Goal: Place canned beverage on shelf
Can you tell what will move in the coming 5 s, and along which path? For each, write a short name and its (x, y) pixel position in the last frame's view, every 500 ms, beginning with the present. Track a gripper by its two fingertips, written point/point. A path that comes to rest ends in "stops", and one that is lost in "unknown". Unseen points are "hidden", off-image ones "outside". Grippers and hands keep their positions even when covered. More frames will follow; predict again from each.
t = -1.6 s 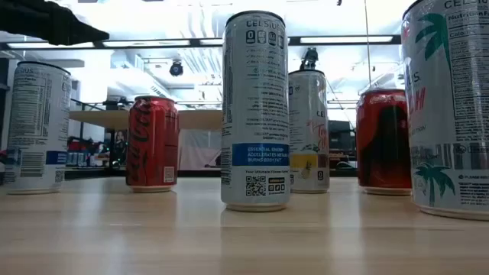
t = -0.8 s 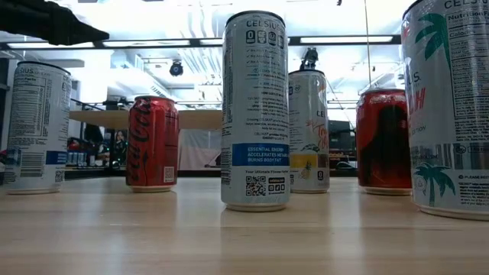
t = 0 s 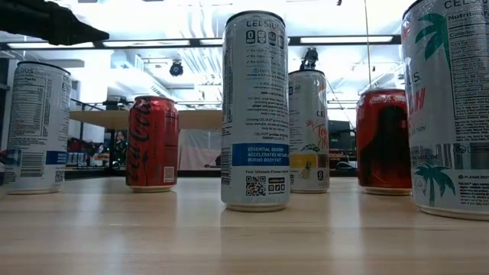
robot's left gripper: (107, 36)/(107, 36) (107, 36)/(107, 36) (107, 36)/(107, 36) (107, 36)/(107, 36) (107, 36)/(107, 36) (107, 36)/(107, 36) (106, 24)/(106, 24) (105, 5)/(105, 5) outside (132, 1)/(132, 1) (132, 8)/(132, 8)
robot's right gripper: outside outside (404, 13)/(404, 13) (367, 81)/(367, 81) (368, 95)/(368, 95) (364, 48)/(364, 48) (369, 14)/(369, 14) (330, 23)/(330, 23) (324, 41)/(324, 41) (349, 55)/(349, 55) (355, 66)/(357, 67)

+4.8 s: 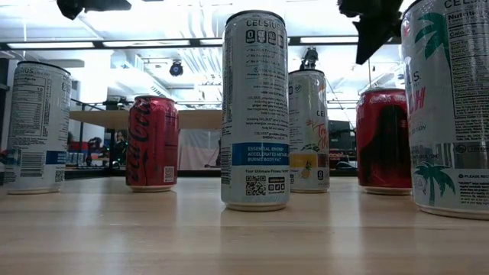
robot's right gripper: (357, 64)/(357, 64) (354, 72)/(365, 75) (357, 84)/(375, 87) (341, 67)/(353, 69) (374, 92)/(374, 92) (376, 97)/(376, 97) (377, 101)/(377, 101) (377, 99)/(377, 99) (356, 79)/(356, 79) (355, 102)/(355, 102) (357, 93)/(357, 93)

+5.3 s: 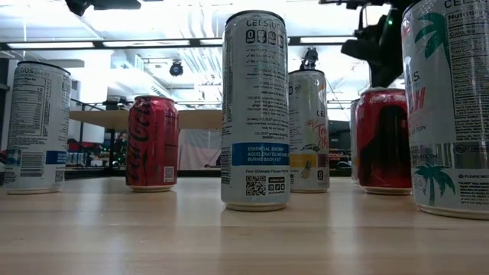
white Celsius Tropical Vibe can: (368, 141) (363, 140) (357, 140) (352, 140) (348, 140) stops
robot's right gripper: (373, 95)/(373, 95) (378, 102)/(378, 102) (363, 93)/(363, 93) (339, 89)/(339, 89) (339, 106)/(339, 106) (340, 99)/(340, 99) (331, 73)/(331, 73) (330, 64)/(336, 67) (326, 75)/(349, 83) (334, 111)/(357, 110) (340, 115)/(355, 113)

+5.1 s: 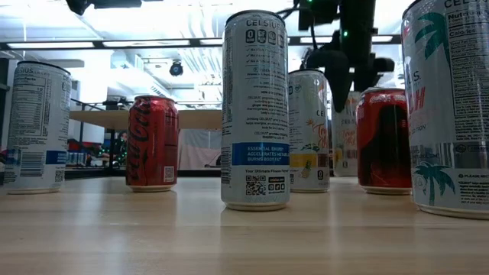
white Celsius Tropical Vibe can: (348, 134) (305, 71) (252, 49) (239, 53) (236, 65) (234, 71) (232, 71) (230, 69) stops
robot's left gripper: (140, 6)/(140, 6) (141, 5)/(141, 5) (141, 3)/(141, 3) (141, 3)/(141, 3) (141, 2)/(141, 2) (146, 3)/(146, 3) (186, 42)/(186, 42) (207, 67)/(207, 67) (203, 67)/(203, 67) (208, 77)/(208, 77) (187, 53)/(187, 53)
robot's right gripper: (341, 109)/(356, 108) (310, 45)/(325, 46) (252, 18)/(264, 26) (243, 31)/(253, 37) (240, 38)/(250, 44) (238, 49)/(248, 53) (237, 49)/(247, 53) (231, 45)/(242, 50) (229, 43)/(239, 48) (229, 43)/(239, 49) (232, 46)/(242, 52)

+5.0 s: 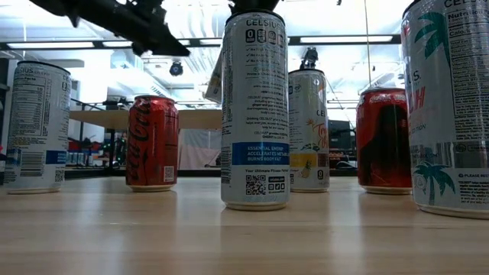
robot's left gripper: (187, 53)/(187, 53) (178, 31)/(178, 31) (178, 28)/(178, 28) (180, 29)/(180, 29) (183, 30)/(183, 30) (185, 35)/(185, 35) (207, 76)/(207, 76) (212, 87)/(212, 87) stops
robot's right gripper: (232, 46)/(242, 52) (238, 53)/(248, 57) (236, 58)/(246, 62) (236, 60)/(245, 64) (234, 60)/(245, 64) (233, 59)/(244, 63) (233, 59)/(244, 63) (230, 57)/(241, 61) (225, 54)/(237, 59) (225, 54)/(237, 59) (226, 57)/(239, 62)

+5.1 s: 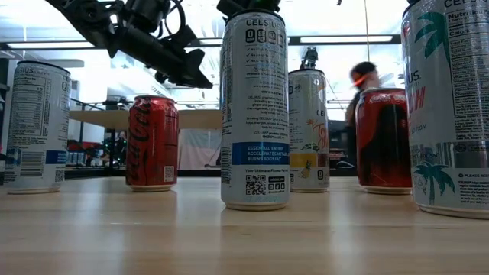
white Celsius Tropical Vibe can: (232, 77) (232, 77) (232, 77) (232, 77) (232, 77) (232, 77) (232, 77) (232, 77) (229, 77) (226, 77) (221, 77)
robot's left gripper: (211, 86)/(211, 86) (209, 81)/(209, 81) (207, 79)/(207, 79) (207, 79)/(207, 79) (203, 72)/(203, 72) (194, 46)/(194, 46) (170, 24)/(170, 24) (165, 21)/(165, 21) (166, 21)/(166, 21) stops
robot's right gripper: (226, 57)/(239, 62) (226, 57)/(239, 62) (226, 57)/(239, 62) (225, 58)/(240, 64) (225, 47)/(242, 55) (236, 21)/(248, 29) (247, 28)/(250, 30) (256, 56)/(257, 56) (248, 73)/(248, 73) (240, 82)/(240, 82) (232, 86)/(232, 86)

